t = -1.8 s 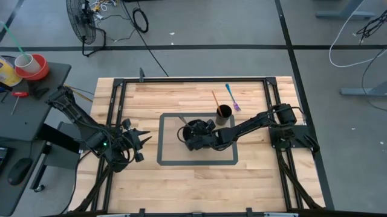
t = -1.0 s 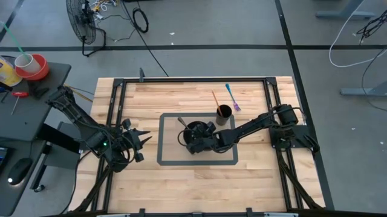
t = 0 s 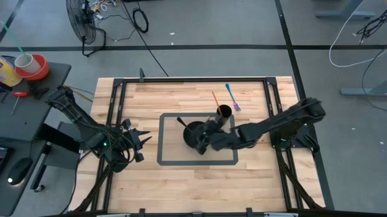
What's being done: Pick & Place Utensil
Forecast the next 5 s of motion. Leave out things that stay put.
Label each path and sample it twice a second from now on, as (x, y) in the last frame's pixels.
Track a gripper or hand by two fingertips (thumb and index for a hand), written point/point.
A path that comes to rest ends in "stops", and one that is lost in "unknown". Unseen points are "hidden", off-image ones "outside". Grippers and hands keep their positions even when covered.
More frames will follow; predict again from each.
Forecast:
iridescent fork: (233, 98) (233, 98) (233, 98) (233, 98) (233, 98) (233, 98) (235, 98) (238, 98) (240, 94) (232, 93) (214, 109)
robot's right gripper: (193, 132)/(197, 126) (218, 100)/(223, 96) (240, 77)/(246, 77) (238, 84)/(244, 83) (234, 94)/(239, 93) (232, 98)/(237, 97) (234, 99)/(235, 99) (238, 99)/(238, 99) (239, 91)/(240, 91) (231, 91)/(231, 91) (216, 106)/(217, 105)

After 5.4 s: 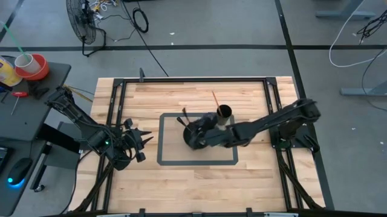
robot's right gripper: (190, 123)/(191, 123) (192, 128)/(192, 127) (193, 128)/(193, 128) (191, 129)/(191, 129) (190, 129)/(190, 129) (193, 128)/(193, 128) (192, 129)/(192, 129) (192, 130)/(193, 129) (192, 129)/(193, 129) (191, 130)/(194, 128) (194, 131)/(197, 129)

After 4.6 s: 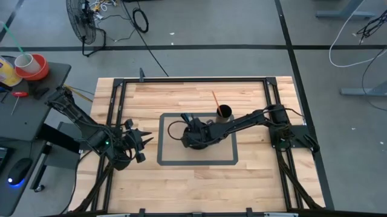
robot's left gripper: (152, 133)/(154, 137) (152, 133)/(154, 137) (152, 131)/(154, 136) (155, 130)/(157, 134) (160, 133)/(162, 137) (169, 140)/(170, 144) (173, 143)/(174, 148) (172, 145)/(173, 150) (172, 140)/(173, 144) (173, 141)/(173, 143) (167, 140)/(167, 140)
robot's right gripper: (191, 130)/(194, 129) (194, 131)/(196, 129) (189, 140)/(189, 139) (177, 166)/(177, 166) (201, 159)/(201, 159) (223, 138)/(223, 137) (238, 125)/(238, 125) (245, 119)/(245, 119) (248, 122)/(247, 121) (242, 125)/(242, 124) (242, 125)/(242, 124)

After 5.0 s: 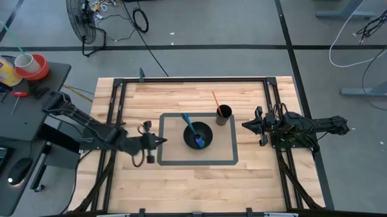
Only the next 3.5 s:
human hand: outside outside outside outside outside (23, 187)/(5, 177) (28, 174)/(14, 165) (29, 171)/(16, 162)
robot's left gripper: (167, 140)/(167, 140) (157, 129)/(157, 129) (149, 131)/(149, 131) stops

